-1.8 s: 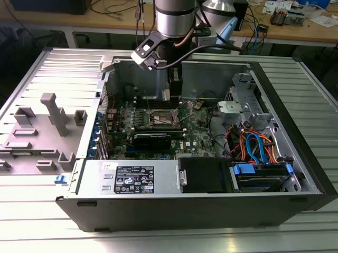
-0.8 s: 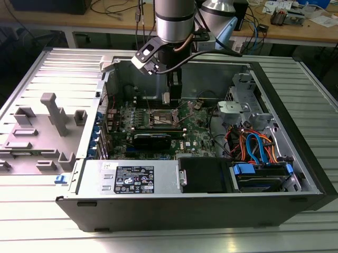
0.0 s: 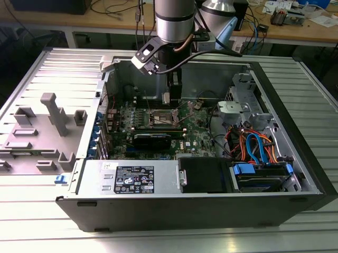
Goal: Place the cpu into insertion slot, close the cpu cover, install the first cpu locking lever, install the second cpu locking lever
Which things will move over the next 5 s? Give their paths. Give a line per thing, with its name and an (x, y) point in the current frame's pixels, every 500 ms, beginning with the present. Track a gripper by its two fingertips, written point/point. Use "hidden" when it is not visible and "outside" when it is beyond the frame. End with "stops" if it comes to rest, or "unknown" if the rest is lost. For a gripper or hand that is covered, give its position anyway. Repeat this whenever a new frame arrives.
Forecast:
square silver CPU chip: (171, 98) (170, 99) (170, 99) (170, 100) (169, 101) (168, 102) (168, 103) stops
gripper: (174, 105)/(173, 94) (174, 105)/(172, 95) (173, 106)/(172, 95) (173, 107)/(172, 96) (172, 107)/(171, 97) (172, 108)/(171, 98) (170, 109)/(169, 99) stops

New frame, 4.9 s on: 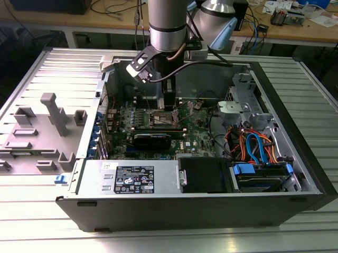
square silver CPU chip: (166, 104) (166, 105) (165, 106) (164, 108) (164, 110) (163, 112) (163, 113) stops
gripper: (169, 110)/(168, 99) (168, 111)/(168, 100) (167, 113)/(167, 102) (166, 115)/(165, 105) (165, 117)/(165, 107) (165, 119)/(164, 108) (165, 119)/(164, 109) (164, 121)/(163, 111) (164, 123)/(163, 113) stops

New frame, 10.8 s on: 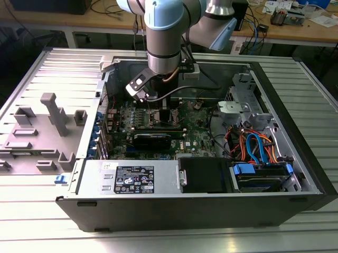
gripper: (164, 123)/(164, 113) (164, 123)/(164, 113) (164, 124)/(164, 112) (164, 124)/(164, 112) (165, 123)/(164, 111) (165, 122)/(164, 110) (165, 118)/(164, 114) stops

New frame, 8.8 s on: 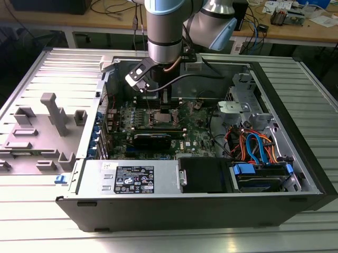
gripper: (165, 113)/(165, 112) (165, 113)/(165, 113) (165, 113)/(165, 113) (165, 111)/(165, 111) (167, 110)/(167, 110) (169, 110)/(169, 110) (169, 106)/(169, 106) (173, 105)/(173, 105) (177, 104)/(177, 104) (181, 103)/(181, 103) (189, 103)/(189, 102)

